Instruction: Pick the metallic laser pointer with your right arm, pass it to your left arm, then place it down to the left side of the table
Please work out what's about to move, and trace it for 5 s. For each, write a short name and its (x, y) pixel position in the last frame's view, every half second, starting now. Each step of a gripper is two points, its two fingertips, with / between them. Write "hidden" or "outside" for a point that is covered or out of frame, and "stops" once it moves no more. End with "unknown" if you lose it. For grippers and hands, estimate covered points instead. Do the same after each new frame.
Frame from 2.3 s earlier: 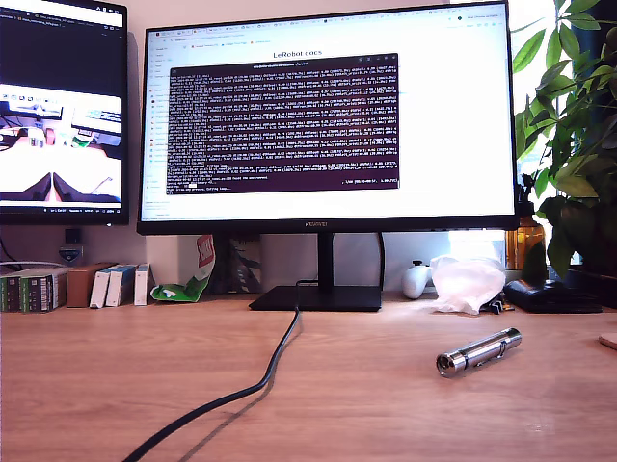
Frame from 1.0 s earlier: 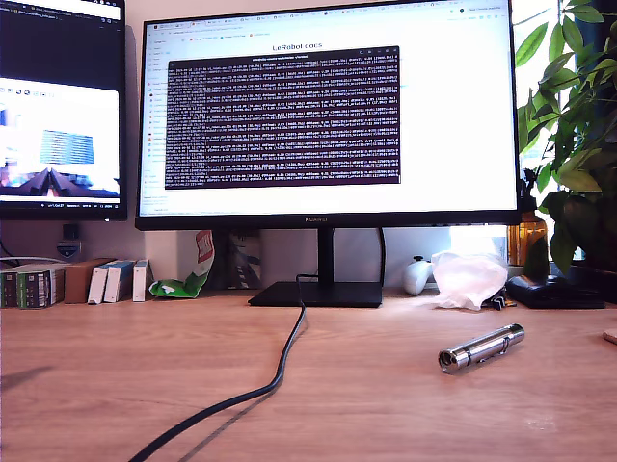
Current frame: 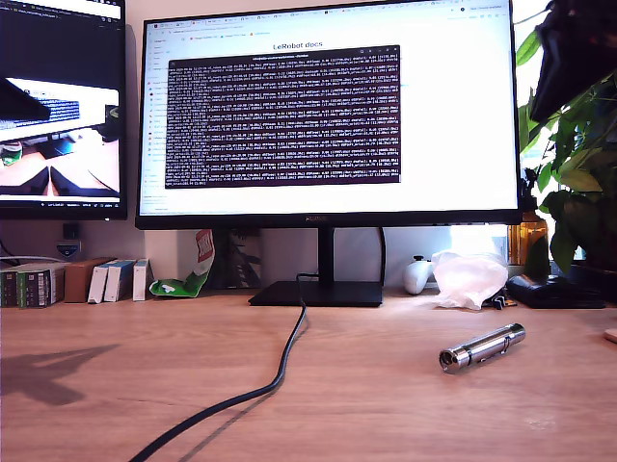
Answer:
metallic laser pointer: (482, 348) (482, 348) (482, 348) (482, 348) (482, 348) (485, 350) (489, 352) (453, 342) (362, 249) (273, 40) (249, 25)
left gripper: (48, 117)/(50, 111) (51, 115)/(53, 107) (52, 119)/(54, 111) (51, 129)/(53, 120) (51, 131)/(53, 122) (51, 134)/(53, 125) (51, 135)/(53, 126) (51, 135)/(53, 126) (89, 92)/(89, 88) (104, 4)/(108, 0) outside
right gripper: (531, 118)/(538, 122) (494, 191)/(502, 194) (480, 243)/(500, 249) (480, 280)/(520, 292) (488, 309)/(531, 320) (485, 337)/(530, 348) (492, 349)/(518, 359) (460, 344)/(474, 354) (377, 247)/(381, 253) (281, 48)/(278, 52) (249, 28)/(243, 27)

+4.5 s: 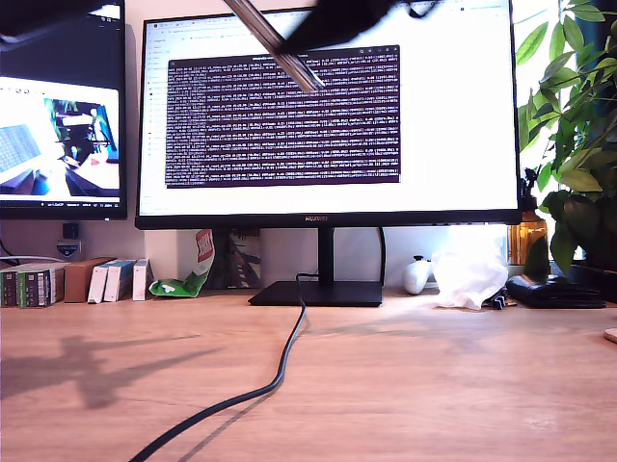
metallic laser pointer: (273, 40) (249, 25) (233, 8) (218, 0) (206, 0) hidden (189, 0) (153, 23) (117, 46) (109, 76) (107, 99)
left gripper: (104, 4)/(108, 0) outside outside outside outside outside outside outside (125, 2)/(120, 5) (128, 25)/(123, 30) (126, 45)/(121, 51)
right gripper: (281, 48)/(278, 52) (249, 28)/(243, 27) (229, 16)/(223, 13) outside outside outside outside outside (321, 45)/(323, 50) (417, 88)/(422, 92) (490, 62)/(495, 67)

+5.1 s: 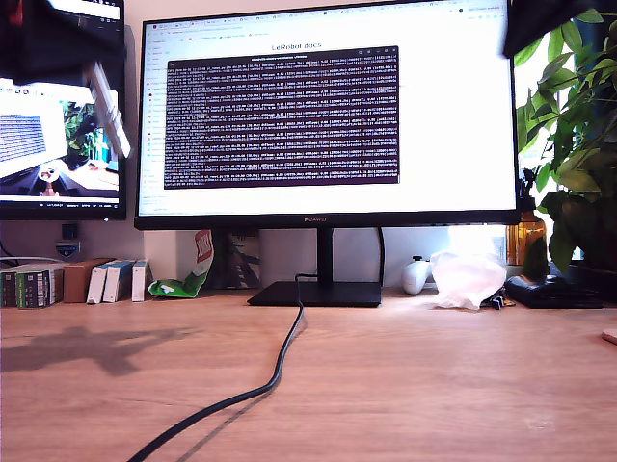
metallic laser pointer: (106, 103) (97, 106) (96, 199) (83, 260) (67, 309) (97, 334) stops
left gripper: (125, 49)/(121, 55) (125, 72)/(120, 78) (132, 177)/(123, 180) (125, 241)/(113, 245) (117, 292)/(102, 298) (116, 299)/(98, 305) (98, 282)/(90, 287) (50, 268)/(43, 270) outside outside outside

